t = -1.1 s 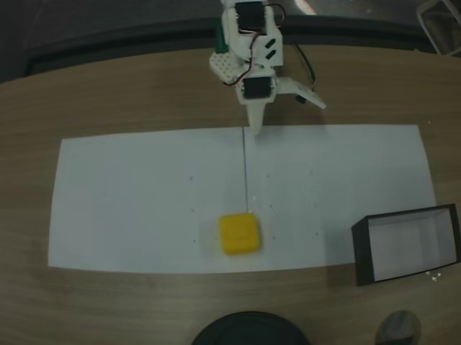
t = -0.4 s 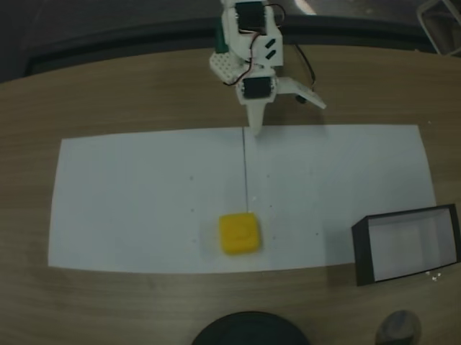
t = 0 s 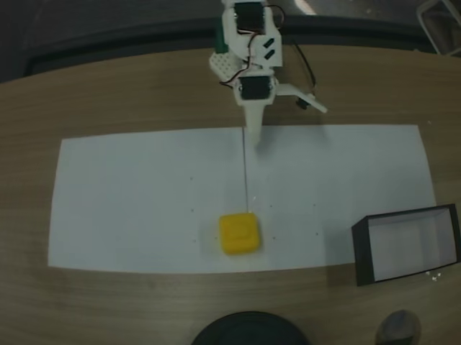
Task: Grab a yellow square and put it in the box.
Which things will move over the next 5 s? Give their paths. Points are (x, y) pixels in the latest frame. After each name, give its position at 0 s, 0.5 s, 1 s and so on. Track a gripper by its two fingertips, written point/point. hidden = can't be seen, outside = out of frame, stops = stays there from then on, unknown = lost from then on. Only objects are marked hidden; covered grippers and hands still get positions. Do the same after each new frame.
yellow square block: (239, 233) (239, 233) (239, 233) (239, 233) (239, 233) (344, 190) (454, 144) (446, 201) (424, 231) (428, 236) (426, 235)
white robot gripper: (254, 142)/(254, 146) (254, 105)/(255, 108) (252, 128)/(253, 141) (249, 168)/(250, 191) (246, 207)/(247, 241) (340, 175)/(355, 199) (440, 136)/(460, 145) (439, 190)/(460, 198) (435, 189)/(455, 193) (428, 152)/(435, 155) outside

